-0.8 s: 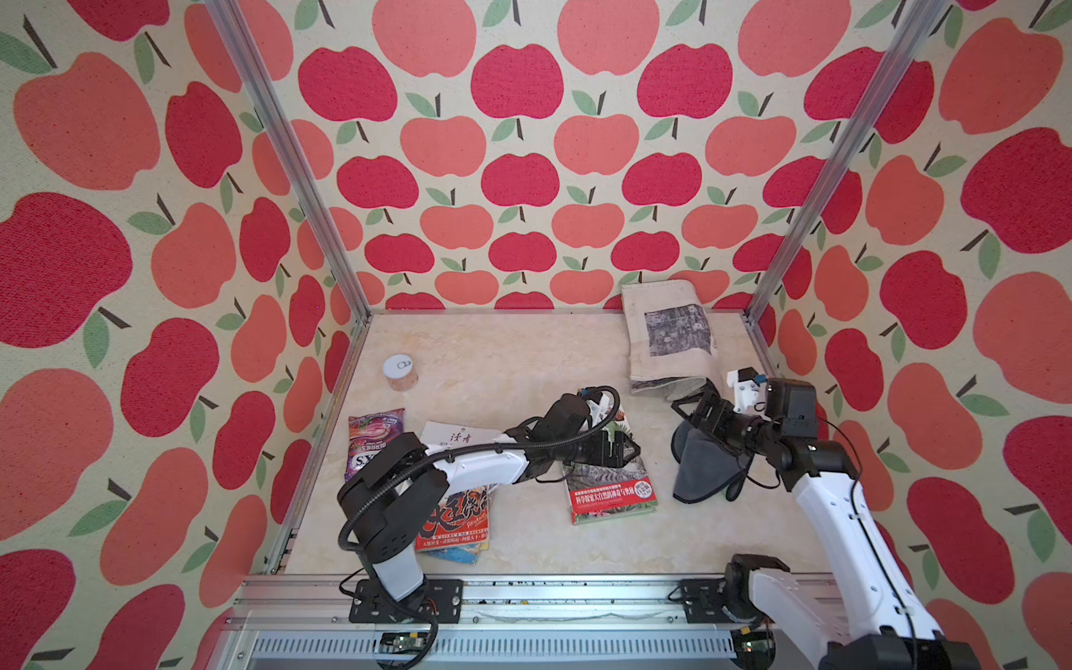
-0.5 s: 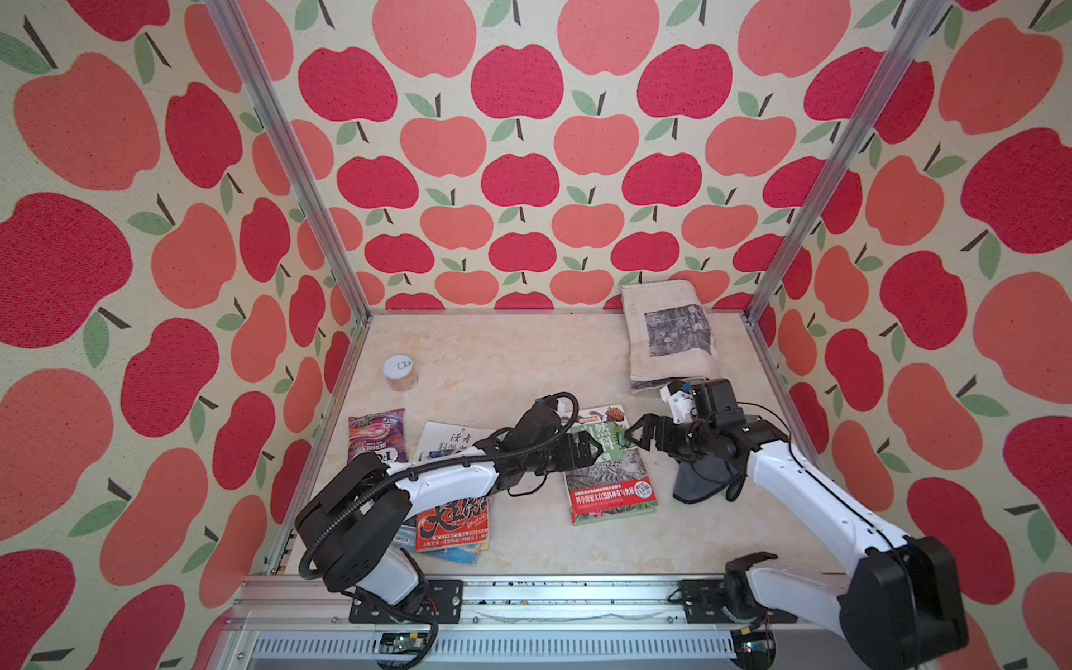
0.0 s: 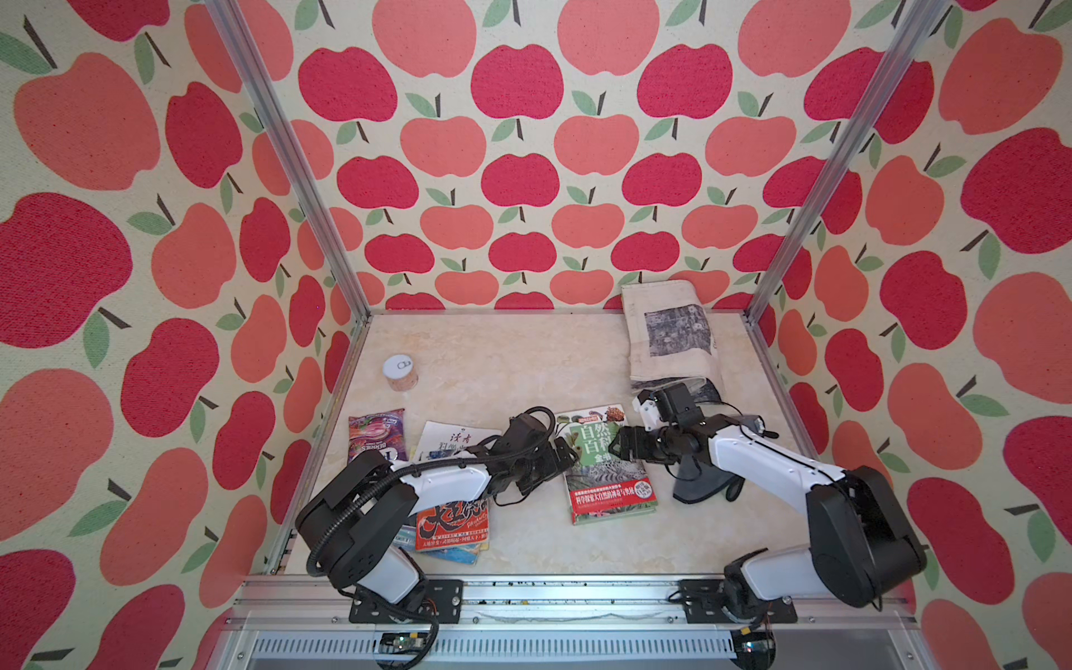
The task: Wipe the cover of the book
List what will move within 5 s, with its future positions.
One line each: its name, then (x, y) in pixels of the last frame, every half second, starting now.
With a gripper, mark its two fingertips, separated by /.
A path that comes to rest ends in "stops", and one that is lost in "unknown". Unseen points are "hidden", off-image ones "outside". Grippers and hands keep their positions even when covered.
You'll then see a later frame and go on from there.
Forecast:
green and red book: (603, 461) (605, 452) (588, 444) (586, 443) (585, 439) (586, 430) (586, 420) (588, 411) (590, 401) (577, 406) (527, 448)
robot's left gripper: (546, 477)/(578, 458) (566, 468)/(592, 445) (574, 461)/(594, 442) (568, 454)/(581, 447) (577, 455)/(588, 450) (572, 443)/(582, 439) (573, 430)/(580, 424) (566, 412)/(572, 410) (577, 407)/(580, 403) (573, 406)/(576, 402) (447, 387)/(461, 368)
robot's right gripper: (609, 449)/(638, 453) (608, 446)/(636, 449) (591, 435)/(612, 439) (593, 444)/(614, 453) (604, 427)/(618, 439) (607, 410)/(613, 422) (611, 393)/(608, 408) (628, 390)/(626, 408) (620, 380)/(612, 398) (611, 384)/(608, 391) (545, 442)/(549, 444)

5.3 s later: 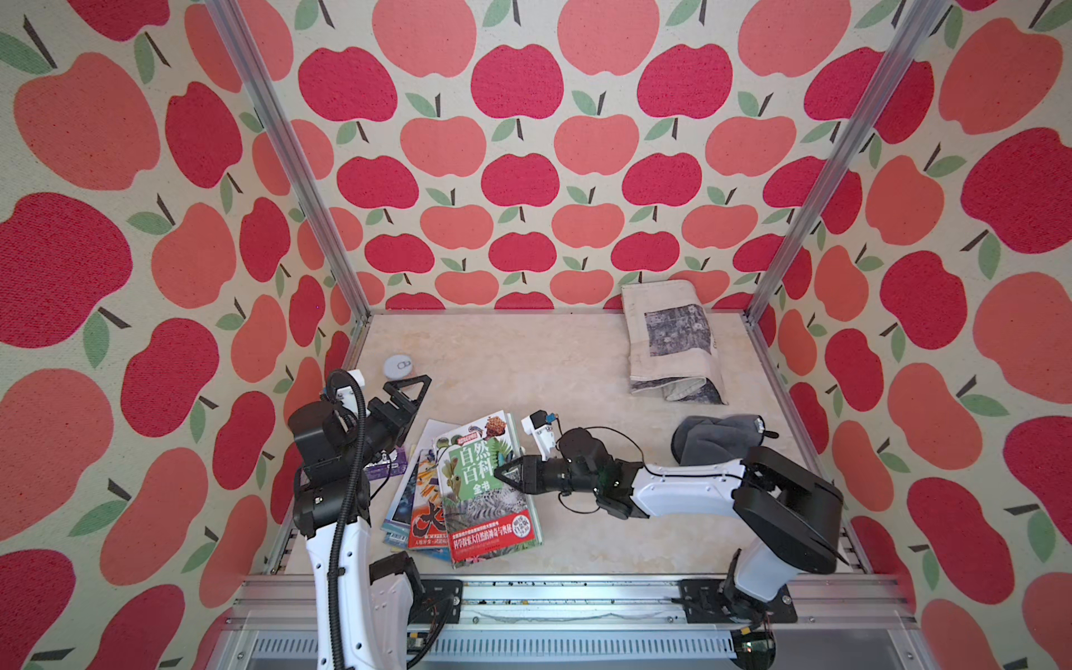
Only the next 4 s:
green and red book: (484, 486) (464, 464) (459, 471) (456, 481) stops
robot's left gripper: (417, 406)/(428, 379) (419, 413)/(429, 384) (420, 414)/(430, 385) (437, 414)/(454, 387) (415, 410)/(456, 398) (377, 432)/(420, 419) (389, 407)/(429, 399) stops
robot's right gripper: (495, 471)/(501, 470) (481, 450)/(488, 452) (465, 459)/(475, 465) (506, 457)/(538, 458) (651, 410)/(696, 403) (705, 411)/(750, 418) (695, 394)/(738, 398) (682, 400)/(724, 398) (683, 400)/(724, 397)

